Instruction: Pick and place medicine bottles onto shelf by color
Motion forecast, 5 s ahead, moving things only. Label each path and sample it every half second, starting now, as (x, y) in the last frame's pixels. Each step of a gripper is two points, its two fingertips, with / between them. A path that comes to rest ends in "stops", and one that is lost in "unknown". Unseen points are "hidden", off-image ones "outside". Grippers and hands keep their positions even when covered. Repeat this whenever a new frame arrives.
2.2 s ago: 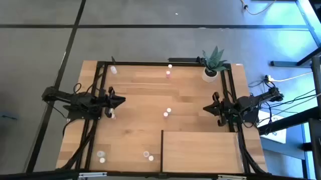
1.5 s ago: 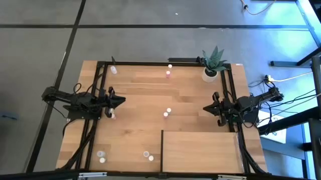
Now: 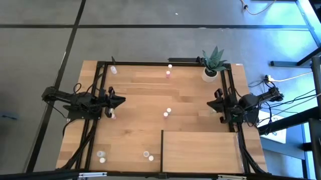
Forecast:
robot's left gripper: (126, 99)/(126, 101) (126, 99)/(126, 101) (126, 99)/(126, 100) (126, 99)/(126, 101) (123, 96)/(123, 97) (123, 92)/(123, 93) (131, 91)/(132, 93) (132, 93)/(133, 95) stops
robot's right gripper: (207, 103)/(207, 102) (214, 89)/(214, 89) (207, 84)/(207, 84) (198, 90)/(198, 90) (192, 92)/(192, 92) (192, 92)/(192, 92) (193, 97)/(193, 97) (186, 102)/(187, 98) (181, 106)/(179, 97) (174, 112)/(172, 104) (171, 114)/(168, 107)

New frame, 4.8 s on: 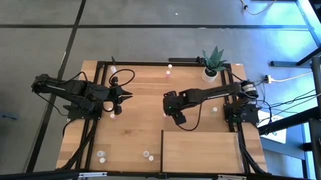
robot's left gripper: (133, 95)/(133, 96) (133, 100)/(133, 102) stops

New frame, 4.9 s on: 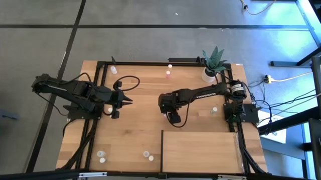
green bottle with white cap: hidden hidden hidden hidden hidden hidden hidden (196, 96) (205, 110) (211, 124) hidden
robot's left gripper: (133, 101)/(133, 103) (133, 101)/(133, 103) (133, 101)/(133, 103) (133, 102)/(133, 103) (133, 102)/(133, 103) (135, 102)/(134, 103) (136, 101)/(136, 103) (138, 100)/(138, 102) (146, 106)/(145, 108) (149, 118)/(148, 120) (149, 125)/(148, 126)
robot's right gripper: (169, 114)/(168, 109) (169, 114)/(168, 110) (170, 110)/(169, 107) (166, 105)/(166, 101) (168, 102)/(168, 98) (172, 100)/(173, 95) (180, 94)/(181, 89) (197, 99)/(198, 94) (204, 112)/(205, 107) (211, 125)/(211, 119) (215, 138)/(214, 132)

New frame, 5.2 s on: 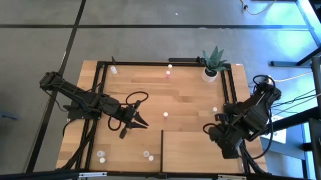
robot's left gripper: (148, 126)/(147, 128) (151, 126)/(150, 128) (163, 131)/(162, 133) (167, 134)/(166, 136) (166, 136)/(166, 138) stops
robot's right gripper: (217, 142)/(215, 136) (217, 143)/(215, 138) (217, 141)/(215, 136) (223, 147)/(222, 141) (225, 148)/(224, 142) (231, 156)/(230, 150) (230, 166)/(229, 160) stops

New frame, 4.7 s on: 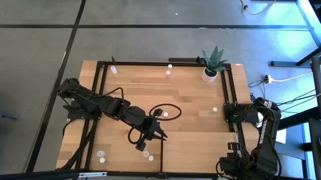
robot's left gripper: (167, 138)/(166, 140) (167, 138)/(166, 140) (167, 138)/(166, 140) (167, 138)/(166, 140) (167, 138)/(166, 140) (167, 138)/(166, 140) (167, 138)/(166, 140) (167, 138)/(166, 140) (167, 138)/(166, 140) (163, 137)/(162, 138) (152, 140)/(151, 142)
robot's right gripper: (227, 167)/(227, 161) (227, 166)/(227, 160) (228, 166)/(227, 160) (228, 166)/(227, 160) (228, 167)/(227, 159) (228, 167)/(227, 159) (229, 168)/(227, 160) (229, 166)/(227, 158) (230, 164)/(228, 156) (231, 161)/(229, 153) (221, 150)/(220, 141)

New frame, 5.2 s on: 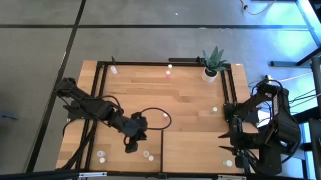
robot's left gripper: (146, 137)/(146, 139) (143, 125)/(143, 127) (154, 108)/(154, 109) (159, 109)/(159, 110) (161, 108)/(160, 110) (164, 109)/(164, 110) (164, 108)/(164, 109) (167, 107)/(167, 109) (167, 107)/(167, 108) (166, 105)/(166, 106) (166, 102)/(166, 105)
robot's right gripper: (219, 146)/(219, 137) (216, 136)/(216, 127) (208, 121)/(210, 113) (203, 104)/(206, 97) (200, 94)/(204, 88) (201, 102)/(202, 95) (198, 105)/(197, 98) stops

